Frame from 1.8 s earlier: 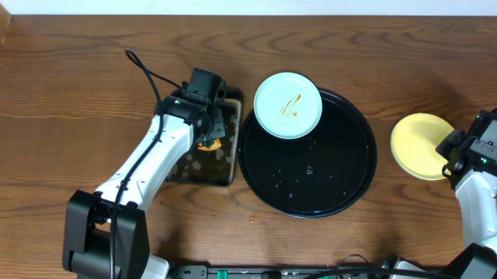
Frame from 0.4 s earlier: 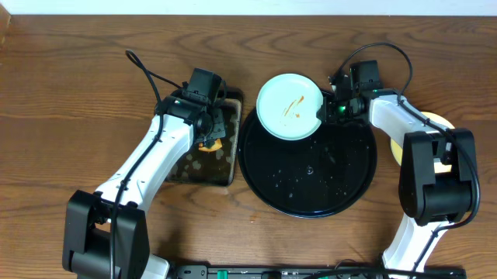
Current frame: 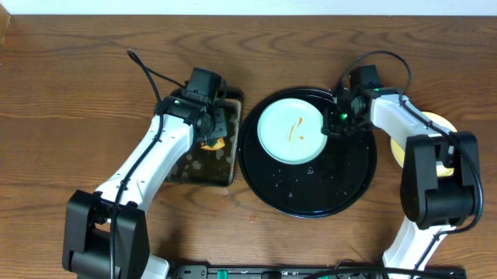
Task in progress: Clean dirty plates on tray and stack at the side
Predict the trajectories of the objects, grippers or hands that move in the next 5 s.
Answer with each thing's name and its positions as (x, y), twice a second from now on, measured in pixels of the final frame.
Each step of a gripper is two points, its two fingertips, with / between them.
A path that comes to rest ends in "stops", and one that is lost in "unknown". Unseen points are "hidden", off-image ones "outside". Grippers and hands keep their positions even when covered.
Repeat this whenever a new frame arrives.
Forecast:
pale green plate: (292, 131) (288, 147) (288, 154) (286, 155) (284, 156) (283, 156) (283, 156) (294, 147) (315, 130) (334, 118) (363, 115)
orange and green sponge: (213, 138) (269, 132) (298, 148) (286, 156) (262, 156) (239, 151) (216, 146) (205, 143) stops
robot's left gripper: (220, 120)/(222, 120) (280, 116)/(281, 117) (314, 139)/(315, 139) (297, 152)/(298, 152) (277, 141)/(278, 141) (233, 117)/(235, 117) (214, 121)/(215, 121) (203, 130)/(223, 128) (199, 118)/(222, 115) (182, 111)/(208, 106) (179, 113)/(206, 108)
robot's right gripper: (324, 131)/(324, 131) (322, 146)/(322, 146) (319, 150)/(319, 150) (319, 152)/(319, 152) (319, 152)/(319, 152) (318, 150)/(323, 150) (314, 151)/(314, 151) (330, 136)/(330, 136) (375, 108)/(375, 108) (359, 104)/(359, 104) (399, 107)/(399, 107)

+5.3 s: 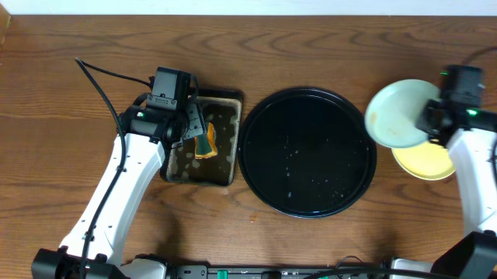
pale green plate: (402, 113) (411, 125) (419, 136) (426, 145) stops
robot's left gripper: (179, 114)/(206, 109) (179, 116)/(206, 111) (178, 115)/(207, 111) (163, 135)/(193, 129) (160, 153)/(191, 149) (153, 157)/(186, 154) stops
robot's right gripper: (443, 123)/(443, 123) (474, 148)/(474, 148) (440, 136)/(451, 148) (375, 126)/(410, 135) (359, 148)/(400, 147) (372, 158)/(417, 156) (370, 173)/(414, 172) (370, 153)/(418, 146) (355, 160)/(398, 153) (352, 163)/(393, 157) (352, 163)/(393, 157)

